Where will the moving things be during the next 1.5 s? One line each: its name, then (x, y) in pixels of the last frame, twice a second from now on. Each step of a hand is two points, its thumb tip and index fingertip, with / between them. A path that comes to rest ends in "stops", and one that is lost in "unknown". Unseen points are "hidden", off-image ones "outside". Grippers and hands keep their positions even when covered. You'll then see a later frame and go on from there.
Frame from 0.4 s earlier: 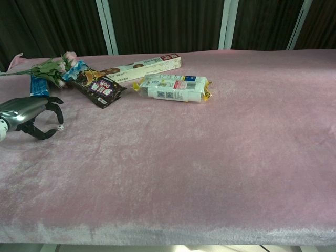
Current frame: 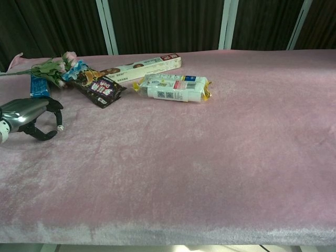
small white die: (60, 128) (60, 128) (61, 123) (66, 133)
robot hand: (56, 132)/(60, 125) (58, 132)/(61, 126) (60, 126)/(62, 121) (55, 122)/(68, 100)

